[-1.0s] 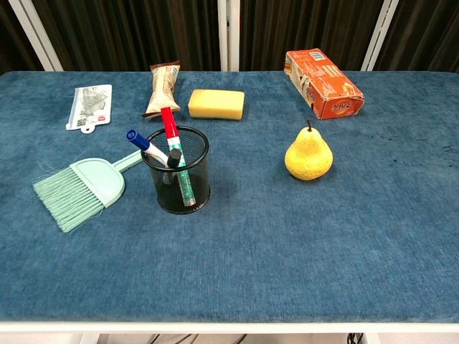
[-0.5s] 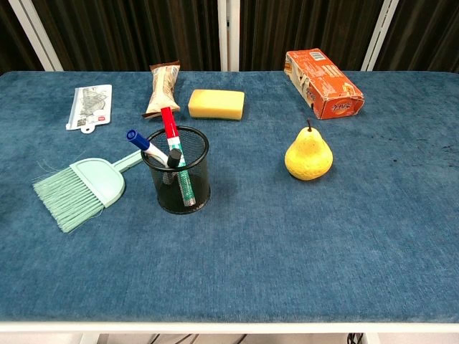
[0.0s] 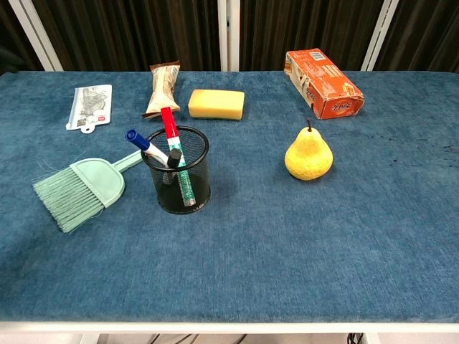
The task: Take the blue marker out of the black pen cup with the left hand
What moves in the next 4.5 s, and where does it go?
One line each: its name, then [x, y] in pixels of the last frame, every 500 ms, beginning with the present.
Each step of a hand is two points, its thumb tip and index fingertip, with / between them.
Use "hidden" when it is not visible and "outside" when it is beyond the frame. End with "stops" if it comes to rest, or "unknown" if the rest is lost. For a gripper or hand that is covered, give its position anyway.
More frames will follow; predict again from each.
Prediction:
white marker with blue cap: [163, 160] [163, 160] [163, 160] [163, 160] [164, 161] [164, 152] [143, 100] [67, 42] [39, 86] [27, 141]
green and white marker with red cap: [178, 156] [178, 156] [178, 156] [178, 156] [177, 156] [182, 156] [189, 156] stops
marker with black cap: [171, 167] [171, 167] [171, 167] [171, 167] [172, 167] [177, 166] [182, 164] stops
left robot hand: outside [81, 156]/[115, 105] [117, 155]/[145, 117] [126, 158]/[148, 129] [136, 155]/[147, 139] [140, 145]/[147, 131] [116, 93]/[124, 76] [35, 33]/[38, 14] [15, 80]/[17, 65] outside

